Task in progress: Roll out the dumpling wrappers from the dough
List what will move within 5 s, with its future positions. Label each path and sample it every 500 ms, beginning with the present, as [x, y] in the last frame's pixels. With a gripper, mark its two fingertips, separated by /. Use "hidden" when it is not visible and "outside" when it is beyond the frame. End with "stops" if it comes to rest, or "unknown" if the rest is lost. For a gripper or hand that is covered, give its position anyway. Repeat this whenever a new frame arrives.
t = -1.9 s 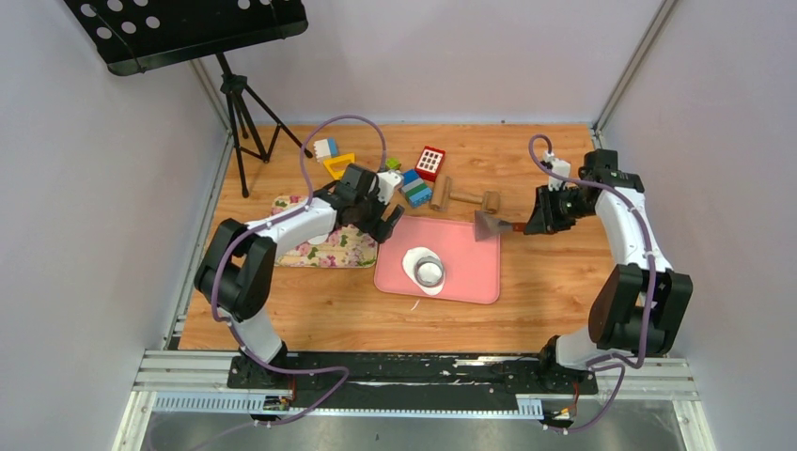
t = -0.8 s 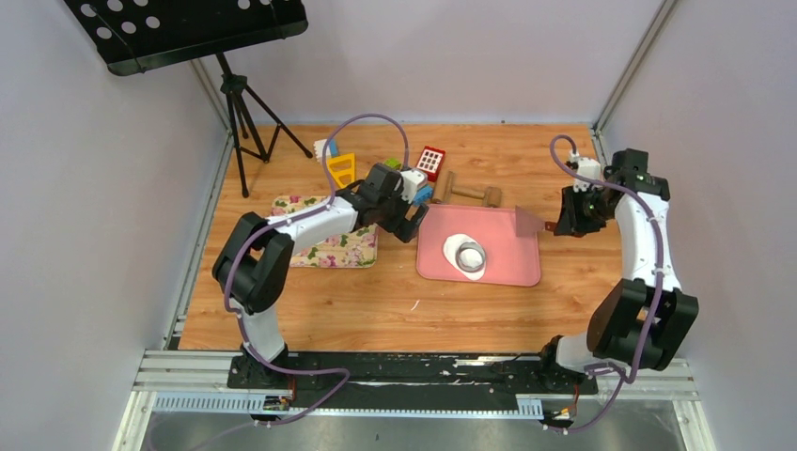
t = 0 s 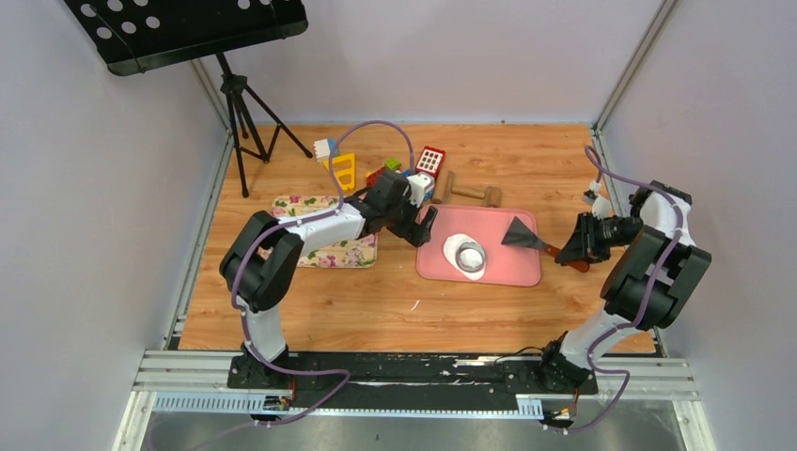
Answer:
metal scraper with wooden handle: [542, 245] [521, 230] [503, 216] [497, 212] [490, 207] [482, 193] [476, 176] [475, 167] [480, 165] [484, 168] [486, 170]
robot's left gripper: [406, 222]/[430, 238] [426, 201]/[447, 221] [464, 165]/[474, 192] [470, 205]/[468, 226] [466, 210]/[466, 210] [441, 164]/[441, 164] [445, 170]/[445, 170] [452, 178]/[452, 178] [460, 185]/[460, 185] [465, 192]/[465, 192] [468, 199]/[468, 199]
robot's right gripper: [556, 261]/[559, 262] [566, 253]/[568, 253] [532, 242]/[535, 240] [524, 238]/[525, 235] [520, 236]/[524, 230] [532, 203]/[536, 196] [496, 204]/[494, 191] [498, 181]/[496, 174] [502, 166]/[500, 160] [502, 161]/[500, 157] [506, 161]/[504, 155]

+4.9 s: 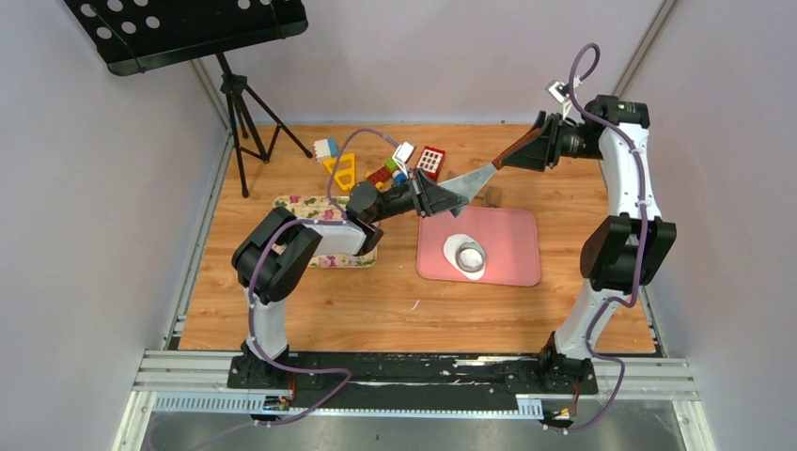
metal scraper with wooden handle: [487, 171] [480, 165] [484, 172] [487, 180] [526, 194] [558, 207] [551, 193] [540, 207] [533, 228] [527, 237] [526, 239]
robot's left gripper: [468, 199]/[468, 199] [461, 193]/[461, 193] [469, 202]/[469, 202] [469, 204]/[469, 206] [431, 172]/[440, 178] [396, 166]/[416, 183] [378, 187]/[404, 200] [396, 199]/[422, 214] [392, 208]/[419, 223] [398, 213]/[424, 227] [410, 208]/[435, 223]
robot's right gripper: [504, 161]/[502, 155] [515, 158]/[514, 154] [511, 154]/[510, 153] [509, 159]/[508, 159] [558, 161]/[558, 161] [576, 193]/[579, 194] [567, 187]/[569, 188] [559, 191]/[561, 192] [554, 216]/[556, 217] [547, 224]/[548, 226] [544, 227]/[545, 229]

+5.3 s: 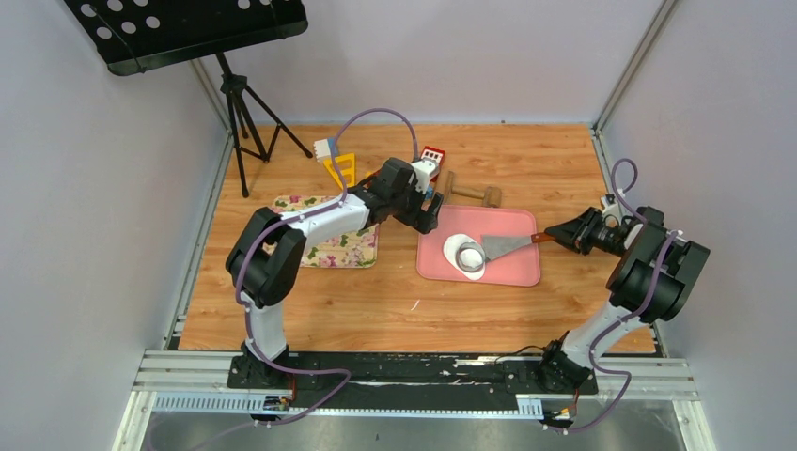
metal scraper with wooden handle: [526, 240] [526, 241] [526, 244] [525, 245] [524, 244] [524, 243] [523, 242] [530, 241] [539, 234] [548, 227] [556, 219]
robot's left gripper: [412, 209]/[437, 224] [412, 207]/[437, 222] [412, 205]/[437, 220] [412, 204]/[437, 220] [412, 203]/[437, 219] [412, 203]/[437, 219] [411, 202]/[437, 218] [411, 200]/[437, 217] [411, 199]/[437, 216] [418, 202]/[441, 221] [442, 213]/[462, 236]
robot's right gripper: [546, 230]/[546, 232] [546, 231]/[546, 234] [548, 234]/[548, 236] [546, 236]/[546, 238] [547, 234]/[547, 236] [547, 234]/[546, 236] [547, 232]/[547, 234] [556, 230]/[556, 233] [560, 227]/[561, 229] [563, 209]/[565, 211] [577, 208]/[579, 209]

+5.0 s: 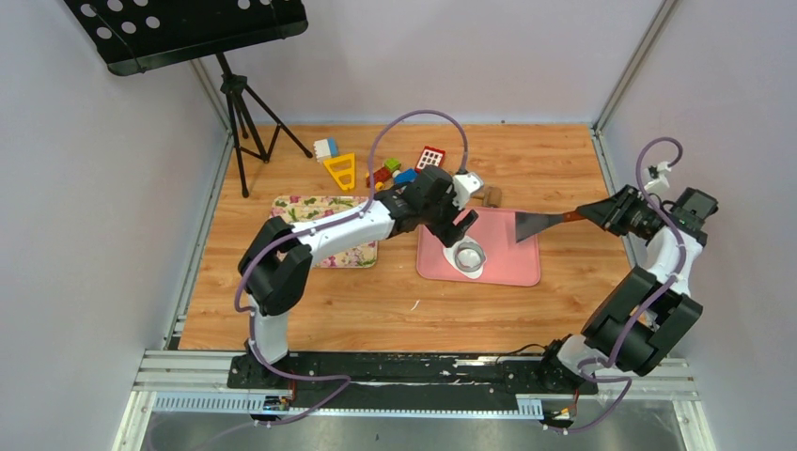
metal scraper with wooden handle: [557, 219] [571, 218] [579, 217] [580, 217] [580, 217] [582, 217] [582, 217] [582, 217] [580, 216] [564, 209] [556, 210]
robot's left gripper: [444, 214]/[462, 236] [452, 232]/[463, 247] [458, 241]/[463, 248] [461, 249]/[462, 250] [462, 249]/[462, 249] [465, 248]/[465, 248] [464, 243]/[469, 249] [464, 244]/[470, 250] [457, 233]/[474, 252] [438, 195]/[460, 216] [412, 210]/[432, 230]
robot's right gripper: [579, 208]/[581, 209] [604, 209]/[606, 210] [604, 208]/[607, 210] [605, 208]/[607, 210] [606, 209]/[608, 210] [607, 210]/[609, 211] [607, 210]/[609, 211] [607, 210]/[609, 211] [607, 211]/[609, 212] [580, 198]/[582, 200] [579, 202]/[580, 204]

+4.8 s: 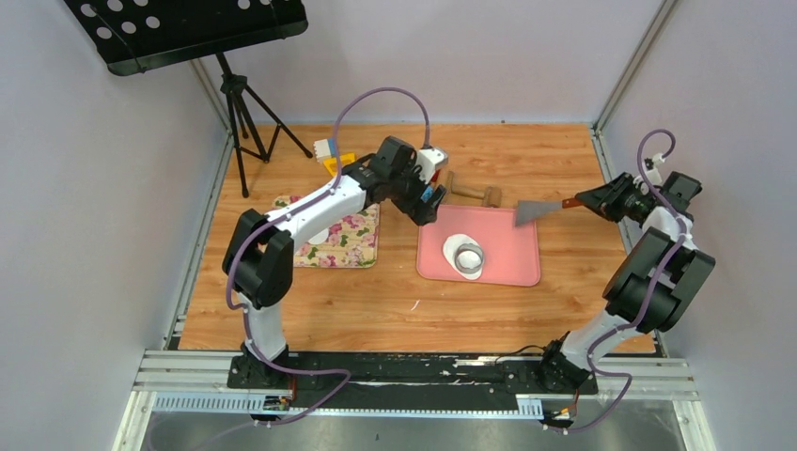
metal scraper with wooden handle: [555, 206] [557, 215] [551, 225] [547, 236] [544, 244] [538, 248] stops
robot's left gripper: [415, 199]/[436, 219] [415, 212]/[434, 233] [419, 213]/[438, 234] [421, 216]/[439, 236] [423, 219]/[440, 238] [424, 220]/[441, 239] [430, 222]/[446, 242] [459, 237]/[464, 243] [465, 243]/[467, 246] [465, 249]/[467, 250] [465, 254]/[466, 254]
robot's right gripper: [578, 195]/[580, 197] [579, 208]/[581, 211] [572, 223]/[576, 229] [564, 236]/[571, 243] [567, 242]/[582, 248] [559, 239]/[583, 246] [522, 212]/[522, 212] [487, 243]/[487, 243] [482, 256]/[482, 256] [473, 261]/[474, 261] [473, 264]/[473, 264]

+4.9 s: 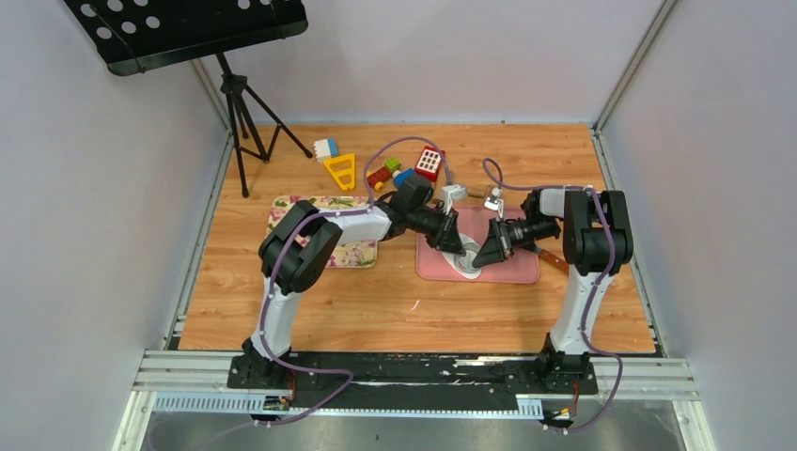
robot's right gripper: [473, 264]/[473, 264] [473, 264]/[473, 264] [473, 259]/[473, 259] [474, 262]/[474, 262] [473, 264]/[474, 264] [473, 262]/[473, 262] [473, 260]/[473, 260] [473, 260]/[473, 260] [472, 256]/[472, 256] [467, 249]/[467, 249] [464, 248]/[464, 248]

